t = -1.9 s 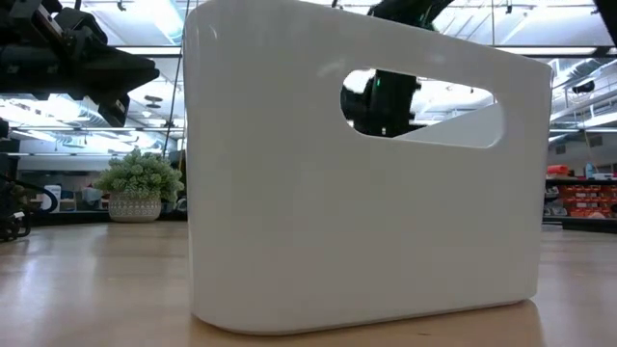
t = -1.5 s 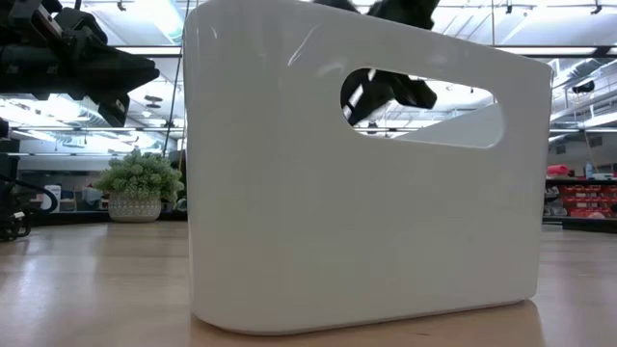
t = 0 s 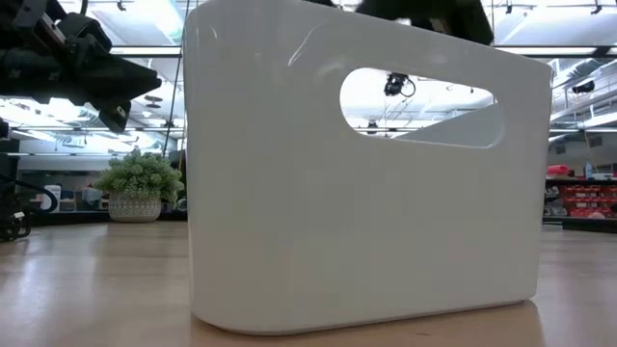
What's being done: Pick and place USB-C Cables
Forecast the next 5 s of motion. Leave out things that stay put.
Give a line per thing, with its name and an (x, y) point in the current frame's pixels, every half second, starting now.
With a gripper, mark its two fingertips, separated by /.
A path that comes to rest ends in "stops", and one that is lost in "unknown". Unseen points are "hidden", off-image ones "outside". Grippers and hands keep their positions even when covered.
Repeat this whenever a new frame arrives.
white plastic bin: (366, 166) (366, 166) (371, 166) (377, 167) (383, 167) (388, 168) stops
thick black coiled cable: hidden (376, 74) (401, 102) (423, 120) (417, 120) (411, 120) stops
robot's right gripper: (297, 25)/(320, 51) (313, 60)/(329, 79) (318, 141)/(335, 153) (341, 149)/(362, 163) (332, 102)/(365, 130) (331, 76)/(355, 89) (394, 121)/(404, 118) (412, 127)/(422, 128) (381, 94)/(388, 101) outside outside

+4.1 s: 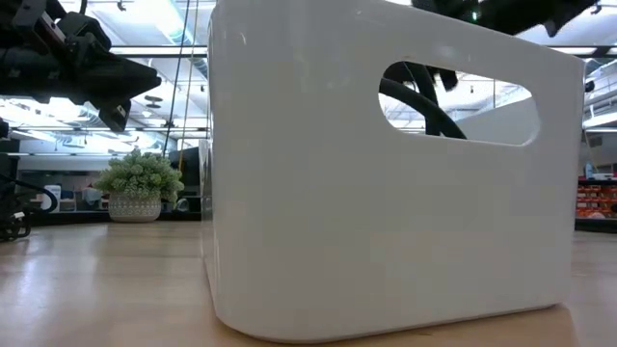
robot's left gripper: (158, 78)/(154, 70) (158, 77)/(154, 70) (160, 81)/(157, 72) (137, 58)/(137, 57) outside outside outside outside outside outside outside
robot's right gripper: (373, 68)/(380, 76) outside outside outside outside outside outside outside outside outside outside

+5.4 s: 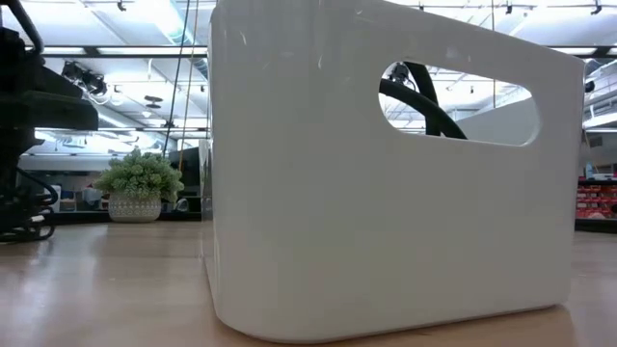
thick black coiled cable: (407, 120) (407, 120) (407, 120) (407, 120) (407, 120) (407, 124) (413, 131) stops
black bundled cable: (17, 219) (135, 148) (222, 96) hidden (386, 14) (388, 50) (424, 101) (432, 104) (440, 107) (448, 110) (448, 111)
robot's left gripper: outside (66, 135)/(82, 131) (225, 55)/(240, 40) outside outside (311, 94)/(332, 83) (322, 139)/(366, 118) (359, 90)/(422, 49) (269, 79)/(308, 68) (247, 123)/(262, 129) (210, 173)/(214, 175)

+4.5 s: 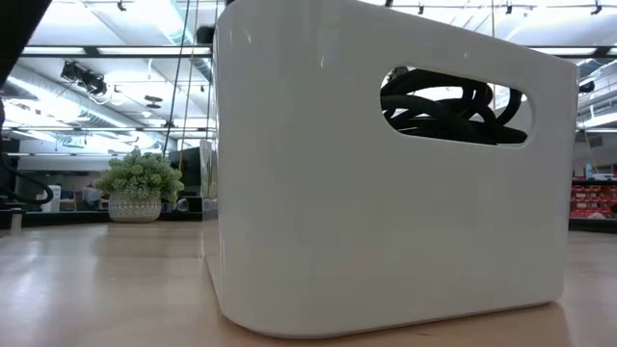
black bundled cable: (448, 110) (448, 111) (448, 111) (448, 112) (448, 112) (448, 112) (448, 112) (448, 112) (448, 112) (449, 115) (452, 124)
robot's left gripper: (247, 123)/(262, 129) (210, 173)/(214, 175) (233, 204)/(251, 203) (230, 212)/(254, 210) (229, 231)/(244, 231) (225, 227)/(232, 227) (246, 151)/(249, 151) (278, 75)/(282, 73) outside (325, 43)/(329, 39) (297, 92)/(329, 69)

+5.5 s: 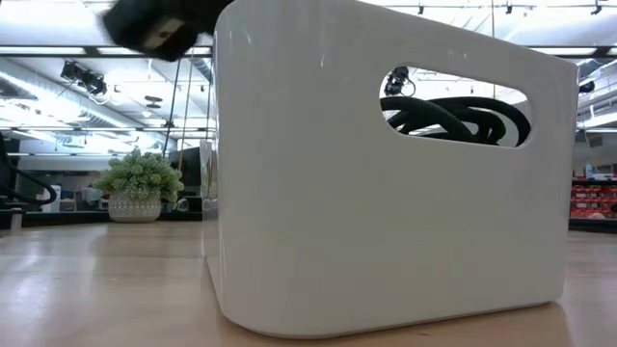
robot's left gripper: (290, 77)/(330, 46) (337, 77)/(355, 59) (363, 97)/(369, 94) (385, 95)/(384, 92) (321, 107)/(313, 102) (274, 48)/(265, 39) (224, 16)/(213, 4) (167, 0)/outside (109, 15)/outside (62, 25)/(25, 3) (67, 40)/(32, 21)
robot's right gripper: outside outside outside outside/(445, 8) (462, 41)/(456, 54) (469, 56)/(466, 62) (465, 62)/(465, 66) stops

